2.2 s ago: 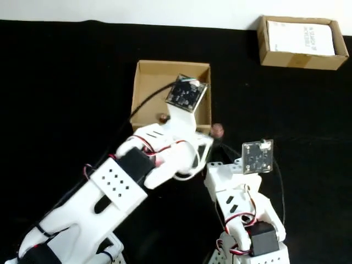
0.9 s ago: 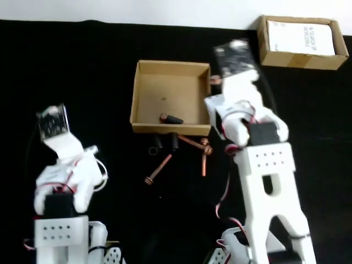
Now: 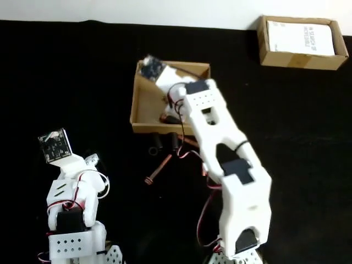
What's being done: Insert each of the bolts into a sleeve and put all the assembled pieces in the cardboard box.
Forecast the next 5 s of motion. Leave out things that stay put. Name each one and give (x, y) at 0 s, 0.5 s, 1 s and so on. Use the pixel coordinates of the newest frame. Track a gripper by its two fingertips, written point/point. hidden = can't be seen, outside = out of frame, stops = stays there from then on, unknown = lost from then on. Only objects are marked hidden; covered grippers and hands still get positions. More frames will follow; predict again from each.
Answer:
copper bolt: (180, 107) hidden hidden hidden hidden hidden hidden hidden hidden (177, 116) (177, 116)
black sleeve: (174, 141) (174, 141) hidden hidden hidden hidden hidden hidden hidden (313, 164) hidden
left gripper: (88, 152)/(97, 153) (88, 152)/(97, 153) (88, 152)/(97, 153) (88, 152)/(97, 153) (88, 152)/(97, 153) (88, 152)/(97, 153) (88, 152)/(97, 153) (92, 153)/(102, 154) (96, 154)/(107, 155) (100, 155)/(111, 156) (135, 147)/(140, 153)
right gripper: (174, 109)/(179, 101) (171, 118)/(184, 106) (166, 131)/(181, 123) (161, 144)/(178, 141) (165, 143)/(182, 140) (167, 144)/(181, 141) (171, 142)/(180, 140) (216, 148)/(226, 150) (261, 154)/(272, 159) (306, 160)/(317, 169) outside

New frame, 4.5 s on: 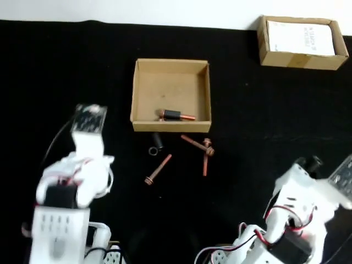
copper bolt: (198, 145) (198, 145) (198, 145) (198, 145) (198, 145) hidden hidden (158, 62) (165, 104) (183, 107) (197, 109)
black sleeve: (313, 164) hidden hidden hidden hidden hidden hidden (244, 145) (216, 145) (207, 146) (199, 145)
left gripper: (100, 155)/(111, 156) (135, 147)/(140, 153) (169, 139)/(169, 150) (198, 134)/(193, 148) (201, 138)/(197, 148) (204, 128)/(203, 134) (192, 97)/(196, 102) (154, 63)/(164, 64) (160, 103)/(170, 105) (179, 104)/(189, 107) (193, 105)/(203, 109)
right gripper: (306, 160)/(317, 169) outside outside outside outside outside (316, 177)/(322, 184) (238, 145)/(250, 146) (211, 146)/(222, 146) (201, 147)/(213, 145) (194, 147)/(205, 144)

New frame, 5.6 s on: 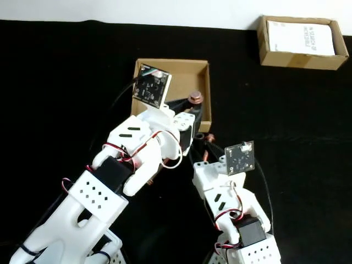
copper bolt: (193, 107) (189, 116) (192, 106) (195, 108) (198, 126) (217, 119) (240, 105) hidden hidden hidden hidden
black sleeve: (199, 140) (200, 140) (199, 140) (199, 140) (199, 140) (217, 126) (241, 109) hidden hidden hidden hidden
left gripper: (189, 102)/(199, 106) (185, 112)/(194, 115) (189, 101)/(198, 104) (192, 105)/(201, 108) (194, 124)/(203, 126) (165, 129)/(177, 132) (129, 130)/(144, 133) (107, 135)/(122, 135) (95, 141)/(107, 139) (83, 147)/(92, 143) (80, 148)/(89, 143)
right gripper: (194, 142)/(205, 140) (194, 142)/(206, 140) (193, 142)/(205, 141) (194, 142)/(205, 140) (194, 142)/(206, 140) (212, 126)/(224, 126) (234, 107)/(248, 109) (230, 102)/(243, 102) (208, 106)/(219, 102) (186, 110)/(195, 103) (182, 112)/(194, 102)

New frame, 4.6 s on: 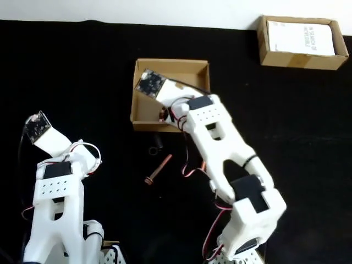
left gripper: (80, 148)/(89, 144) (80, 147)/(89, 143) (77, 148)/(85, 144) (62, 151)/(67, 144) (62, 151)/(68, 145) (62, 152)/(68, 145) (62, 152)/(68, 145) (63, 154)/(78, 143) (63, 154)/(78, 143) (64, 154)/(79, 143) (74, 149)/(91, 139)
right gripper: (182, 111)/(190, 103) (181, 112)/(195, 101) (171, 128)/(184, 116) (165, 161)/(178, 150) (159, 158)/(172, 146) (153, 154)/(166, 143) (150, 155)/(163, 144) (144, 147)/(159, 139) (146, 152)/(158, 145) (148, 142)/(158, 137) (184, 131)/(194, 129)

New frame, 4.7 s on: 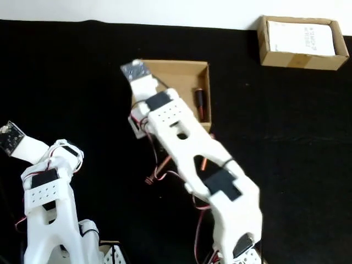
copper bolt: (207, 152) (207, 152) (207, 152) (207, 152) (207, 152) (207, 152) (207, 152) (208, 139) (211, 117) (211, 76) (183, 94)
black sleeve: hidden hidden hidden (312, 161) hidden hidden hidden hidden (296, 164) (250, 146) (212, 144)
left gripper: (65, 153)/(80, 142) (80, 146)/(98, 137) (113, 142)/(134, 137) (163, 139)/(183, 140) (189, 136)/(207, 137) (198, 139)/(214, 142) (202, 143)/(214, 147) (206, 132)/(214, 135) (209, 109)/(217, 112) (207, 76)/(216, 79) (179, 94)/(190, 99)
right gripper: (149, 134)/(158, 129) (207, 130)/(218, 128) (268, 140)/(280, 142) (313, 169)/(324, 176) (326, 187)/(335, 195) (328, 188)/(337, 196) (328, 188)/(337, 196) (314, 178)/(324, 185) (290, 161)/(302, 168) (243, 144)/(256, 146) (206, 144)/(218, 143)

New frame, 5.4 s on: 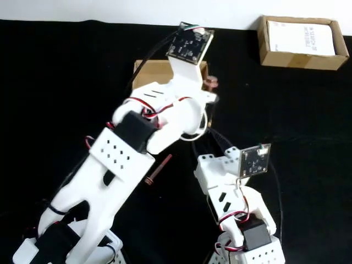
copper bolt: (207, 94) (208, 92) (207, 96) (205, 108) (202, 126) (217, 124) (228, 94) (205, 68) (178, 96) hidden hidden
black sleeve: (204, 133) (204, 129) (205, 129) (206, 130) (204, 133) (218, 125) (228, 95) (205, 67) hidden hidden hidden
left gripper: (203, 95)/(213, 98) (205, 92)/(215, 96) (204, 97)/(214, 100) (201, 109)/(211, 112) (196, 125)/(209, 130) (167, 127)/(184, 132) (109, 132)/(123, 132) (72, 155)/(83, 155) (72, 164)/(83, 162) stops
right gripper: (197, 134)/(210, 131) (197, 130)/(210, 128) (199, 130)/(212, 127) (200, 131)/(213, 128) (198, 133)/(211, 131) (212, 124)/(225, 122) (221, 94)/(235, 93) (192, 71)/(204, 66) (176, 92)/(182, 84) (172, 107)/(178, 94) (170, 134)/(173, 118)

